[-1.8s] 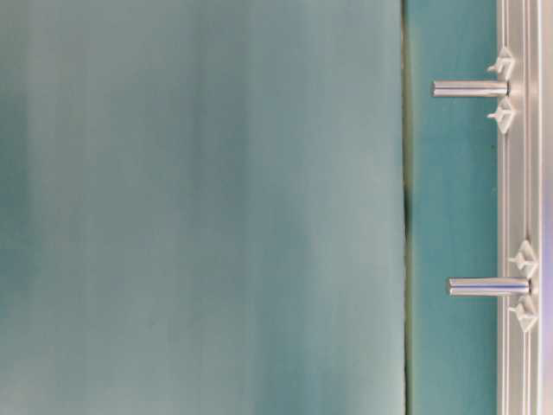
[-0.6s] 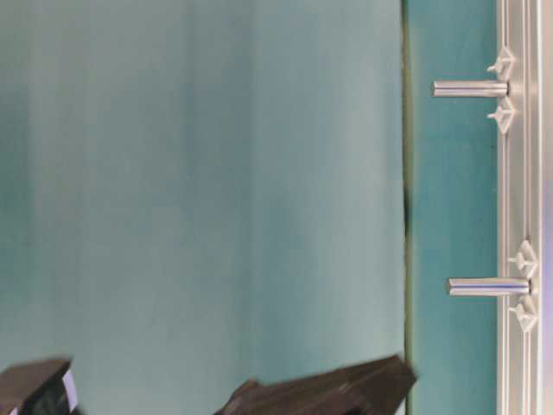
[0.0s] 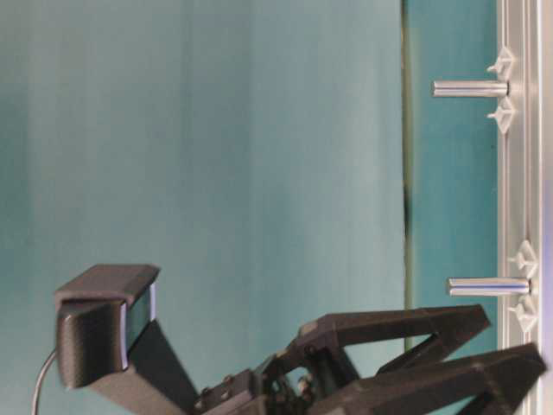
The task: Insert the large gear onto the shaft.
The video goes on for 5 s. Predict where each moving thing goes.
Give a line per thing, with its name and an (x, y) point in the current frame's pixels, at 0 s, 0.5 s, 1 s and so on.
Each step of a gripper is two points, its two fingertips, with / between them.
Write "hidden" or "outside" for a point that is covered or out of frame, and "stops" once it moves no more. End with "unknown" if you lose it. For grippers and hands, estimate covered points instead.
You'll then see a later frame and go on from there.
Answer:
large blue gear: hidden hidden hidden hidden hidden hidden hidden hidden (551, 242) (477, 150) (463, 126)
robot's left gripper: (440, 291)/(492, 339) (532, 280)/outside (531, 261)/outside outside outside outside outside outside (532, 210)/outside (380, 120)/(426, 124) (358, 67)/(403, 60)

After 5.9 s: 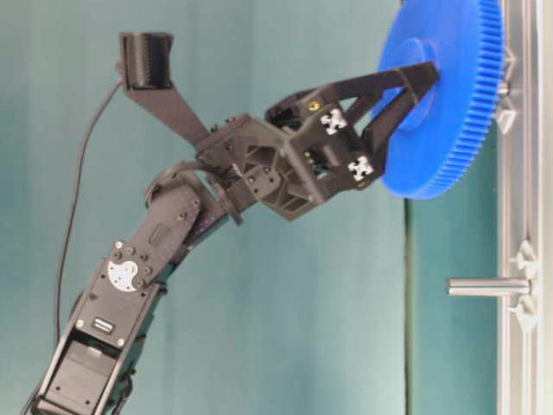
robot's left gripper: (362, 68)/(405, 57) (362, 68)/(405, 57) (364, 69)/(405, 56) (366, 70)/(409, 55) (362, 67)/(405, 51) (381, 84)/(427, 71) (385, 100)/(431, 93) (356, 84)/(398, 72) (358, 60)/(400, 45) (374, 57)/(419, 44) (377, 56)/(423, 43)

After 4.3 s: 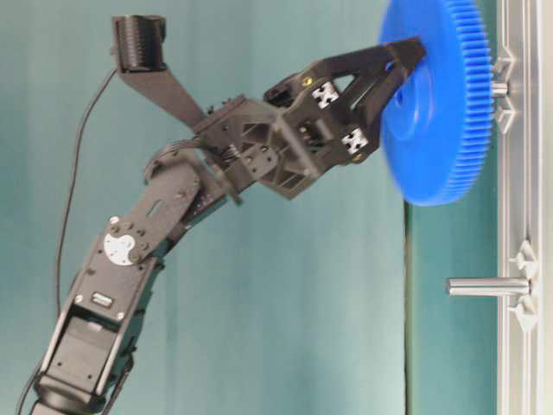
large blue gear: (435, 93) (435, 89) (433, 88) (435, 88) (438, 89) (436, 88) (436, 88) (437, 87) (440, 80) (438, 85) (436, 88)
robot's left gripper: (371, 60)/(415, 47) (376, 59)/(422, 46) (374, 48)/(420, 33) (357, 36)/(401, 19) (350, 25)/(393, 7) (344, 14)/outside (258, 54)/(282, 42) (382, 70)/(385, 69) (391, 62)/(394, 62) (394, 82)/(397, 82) (389, 91)/(392, 91)

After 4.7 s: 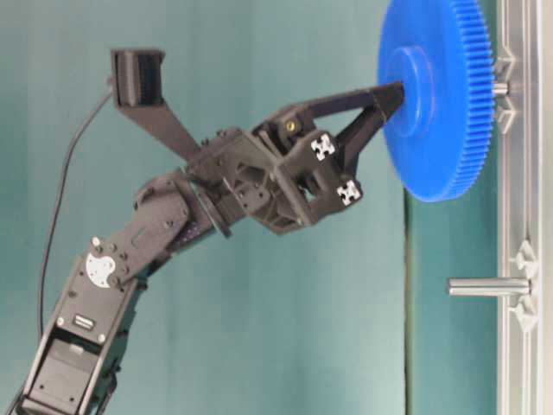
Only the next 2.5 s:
robot's left gripper: (397, 106)/(400, 107) (386, 66)/(389, 66) (396, 76)/(399, 76) (392, 78)/(399, 78) (372, 71)/(412, 72) (371, 69)/(413, 70)

